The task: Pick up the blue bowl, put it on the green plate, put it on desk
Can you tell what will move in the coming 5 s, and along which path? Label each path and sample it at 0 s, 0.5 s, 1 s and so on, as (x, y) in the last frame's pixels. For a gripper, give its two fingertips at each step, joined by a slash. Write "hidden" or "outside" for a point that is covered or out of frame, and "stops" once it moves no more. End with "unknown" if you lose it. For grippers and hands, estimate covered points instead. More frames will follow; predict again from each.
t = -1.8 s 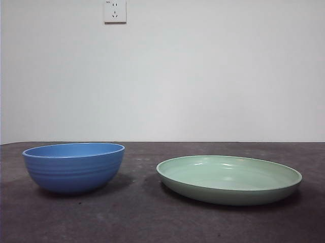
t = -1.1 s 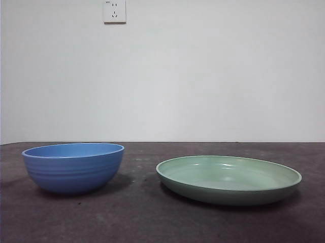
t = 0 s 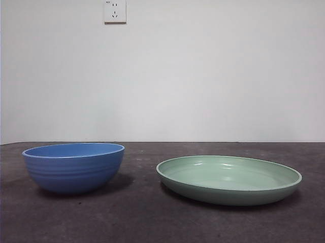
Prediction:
blue bowl: (73, 168) (73, 168) (73, 168) (73, 168) (73, 168) (73, 168) (73, 168) (76, 152) (103, 107) (166, 77) (215, 117)
left gripper: outside outside outside (22, 37)/(60, 15) (11, 116)/(64, 81) (8, 161)/(63, 134) (19, 174)/(56, 157) (33, 153)/(44, 149) (62, 112)/(71, 107) (126, 87)/(133, 82) (172, 120)/(179, 116)

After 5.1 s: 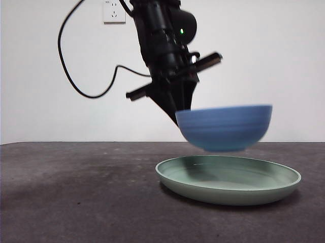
blue bowl: (224, 128) (228, 153) (232, 165) stops
left gripper: (180, 128)/(187, 125) (183, 148)/(191, 146) (180, 160)/(203, 153) (171, 92)/(213, 73) outside outside outside outside outside outside outside
right gripper: outside outside outside outside outside outside outside outside outside (291, 97)/(324, 110) (280, 147)/(324, 163)

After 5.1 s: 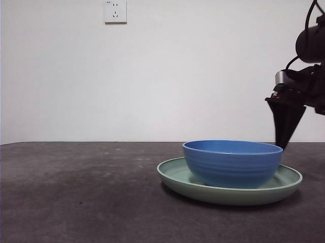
blue bowl: (232, 165) (224, 165) (224, 164) (220, 160) (191, 138) (160, 147) (142, 163) stops
green plate: (229, 180) (229, 180) (229, 180) (228, 175) (198, 154) (166, 163) (147, 180) stops
right gripper: (278, 153)/(324, 170) (261, 161)/(303, 177) (271, 171)/(284, 174) (273, 163)/(280, 165) (246, 144)/(251, 145) (218, 153)/(223, 154) (203, 169)/(208, 170) (199, 167)/(212, 170) (211, 114)/(251, 126) (300, 21)/(324, 33) outside

